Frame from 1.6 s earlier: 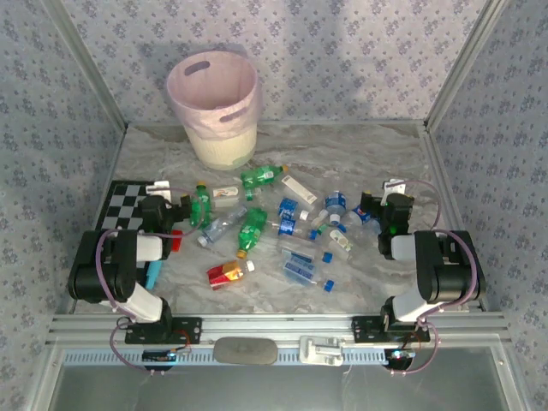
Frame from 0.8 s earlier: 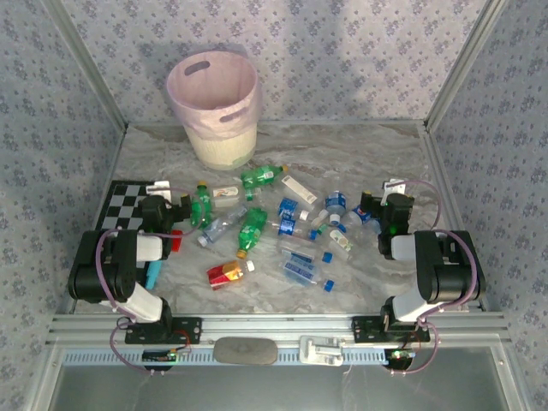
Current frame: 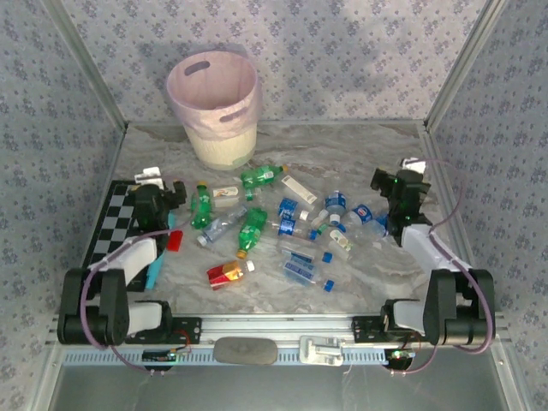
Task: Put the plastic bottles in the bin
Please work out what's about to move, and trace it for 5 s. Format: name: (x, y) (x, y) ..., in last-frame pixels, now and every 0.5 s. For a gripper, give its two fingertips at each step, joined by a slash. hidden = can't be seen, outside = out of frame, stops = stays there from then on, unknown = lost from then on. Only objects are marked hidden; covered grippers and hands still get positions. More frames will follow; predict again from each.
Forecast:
blue-label water bottle with white cap: (381, 224) (381, 224) (381, 224) (383, 220) (370, 194) (335, 171) (306, 166) (296, 166) (284, 165) (272, 163) (228, 98)
robot's left gripper: (143, 187)/(174, 181) (185, 194)/(213, 186) (231, 184)/(259, 182) (221, 189)/(250, 186) (228, 183)/(256, 182) (268, 175)/(289, 181) (290, 185)/(307, 193) (295, 188)/(308, 193) (296, 186)/(305, 189) (274, 183)/(285, 185) (224, 121)/(238, 121)
robot's right gripper: (384, 171)/(414, 181) (363, 199)/(391, 213) (373, 218)/(396, 238) (375, 222)/(389, 240) (374, 205)/(384, 218) (323, 166)/(335, 174) (298, 165)/(310, 171) (292, 166)/(303, 173) (289, 163)/(306, 174) (318, 156)/(336, 168) (315, 178)/(337, 193)

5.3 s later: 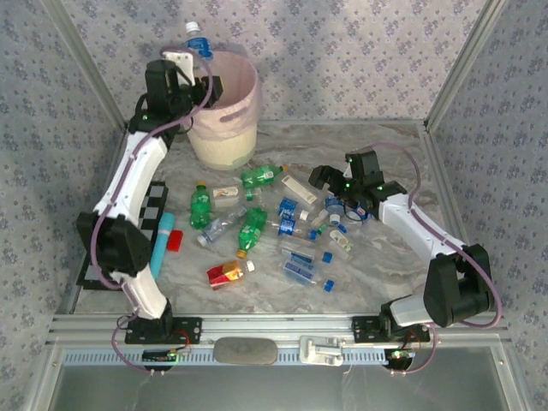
blue-label water bottle with white cap: (201, 58) (207, 74) hidden hidden hidden hidden hidden hidden hidden hidden hidden
Pepsi bottle with blue cap: (358, 216) (358, 216) (358, 216) (358, 216) (358, 216) (358, 215) (359, 210) (339, 196) (310, 182) (298, 181) (296, 180)
robot's left gripper: (202, 82)/(217, 81) (203, 92)/(219, 91) (201, 96)/(225, 95) (199, 103)/(229, 106) (244, 163)/(270, 169) (254, 171)/(279, 173) (248, 173)/(274, 175) (266, 174)/(288, 178) (287, 181)/(303, 185) (290, 189)/(306, 190) (293, 187)/(302, 188)
robot's right gripper: (313, 179)/(336, 193) (318, 180)/(342, 193) (325, 180)/(350, 194) (361, 184)/(383, 204) (365, 195)/(383, 218) (360, 201)/(375, 221) (363, 202)/(373, 215) (353, 177)/(365, 188) (302, 163)/(315, 170) (293, 162)/(305, 169) (292, 162)/(305, 168)

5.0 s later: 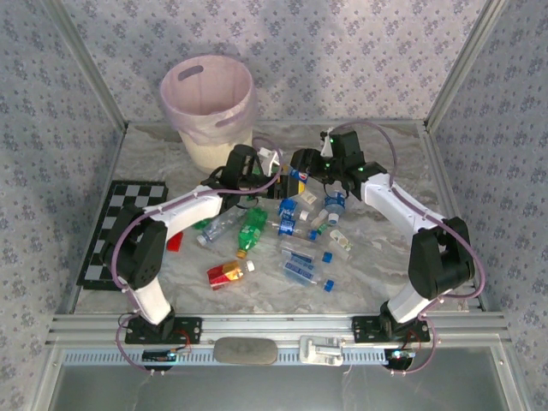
Pepsi bottle with blue cap: (296, 180) (295, 178) (268, 149) (213, 89) (196, 75) (201, 84) hidden hidden hidden hidden hidden
robot's left gripper: (293, 187)/(302, 188) (291, 186)/(300, 186) (261, 155)/(273, 156) (197, 80)/(213, 81) (188, 79)/(204, 79) (191, 94)/(213, 93) (193, 90)/(220, 91) (175, 146)/(206, 143) (177, 206)/(205, 198) (185, 217)/(208, 211) (190, 212)/(211, 207)
robot's right gripper: (292, 162)/(305, 168) (303, 152)/(325, 165) (321, 163)/(342, 179) (321, 165)/(342, 182) (320, 166)/(341, 182) (320, 167)/(341, 183) (318, 167)/(339, 183) (313, 169)/(335, 183) (299, 170)/(322, 183) (298, 169)/(321, 182) (301, 173)/(323, 186)

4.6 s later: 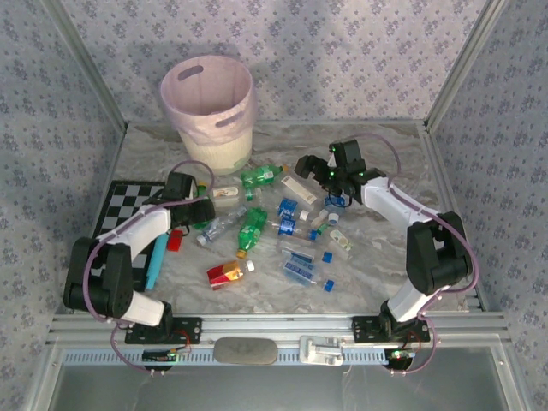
green bottle with yellow cap: (200, 206) (200, 206) (200, 206) (192, 189) (178, 126) (198, 66) (211, 84) hidden hidden hidden hidden
robot's left gripper: (186, 217)/(208, 211) (190, 212)/(211, 207) (193, 213)/(208, 209) (186, 199)/(202, 195) (168, 143)/(184, 138) (190, 72)/(207, 71) (203, 96)/(219, 96) (198, 101)/(220, 100) (201, 105)/(232, 106) (230, 153)/(257, 155) (256, 178)/(280, 178)
robot's right gripper: (299, 169)/(321, 183) (301, 172)/(323, 186) (302, 172)/(324, 186) (303, 172)/(325, 185) (305, 173)/(327, 187) (307, 176)/(330, 189) (307, 177)/(329, 190) (306, 176)/(329, 187) (303, 177)/(330, 181) (324, 187)/(353, 191) (327, 183)/(353, 189)

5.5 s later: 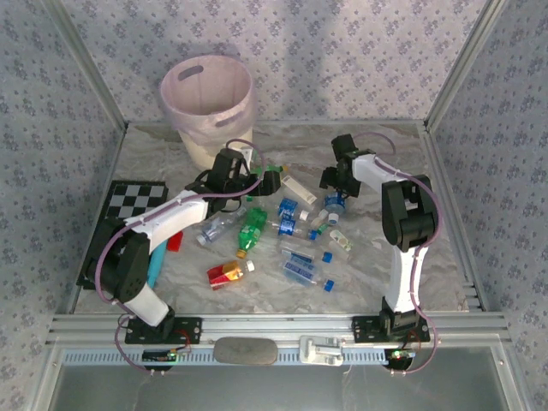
blue-label water bottle with white cap: (335, 199) (337, 198) (325, 176) (296, 175) (290, 175) (285, 175) (277, 171) (257, 128) (220, 91) (205, 72) (205, 79)
robot's left gripper: (252, 180)/(277, 179) (252, 179)/(277, 178) (272, 178)/(293, 178) (284, 179)/(302, 180) (287, 181)/(299, 181) (285, 180)/(295, 180) (274, 176)/(285, 176) (254, 132)/(267, 134) (221, 98)/(237, 100) (193, 69)/(209, 70) (200, 89)/(215, 90)
robot's right gripper: (327, 186)/(347, 192) (331, 184)/(346, 189) (311, 159)/(323, 164) (285, 157)/(295, 162) (280, 158)/(290, 164) (279, 155)/(297, 165) (306, 155)/(330, 164) (324, 183)/(351, 189) (320, 190)/(347, 196) (315, 186)/(342, 191) (309, 181)/(335, 185)

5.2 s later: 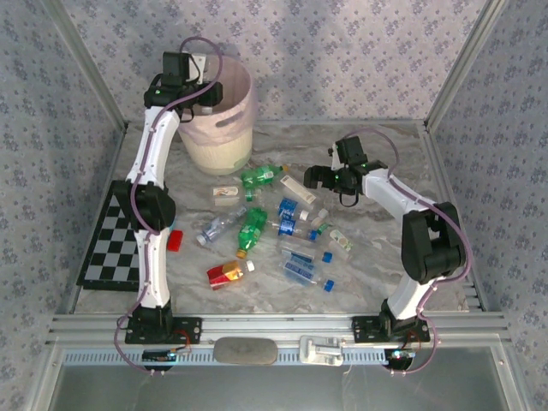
clear square bottle with cream label: (301, 193) (301, 193) (301, 193) (301, 193) (301, 193) (302, 194) (305, 192) (313, 175) (309, 167) (295, 175) (293, 176)
robot's left gripper: (198, 90)/(217, 91) (192, 92)/(221, 93) (201, 119)/(229, 118) (222, 174)/(247, 169) (230, 184)/(253, 177) (230, 185)/(254, 178) (234, 182)/(258, 176) (255, 182)/(278, 180) (286, 183)/(307, 185) (289, 185)/(307, 187) (288, 184)/(301, 185)
robot's right gripper: (309, 181)/(335, 186) (307, 182)/(333, 186) (290, 183)/(316, 178) (288, 185)/(309, 175) (283, 185)/(303, 176) (283, 190)/(301, 182) (288, 183)/(301, 178) (310, 137)/(320, 141) (302, 144)/(308, 151) (283, 151)/(291, 157) (282, 151)/(295, 159)

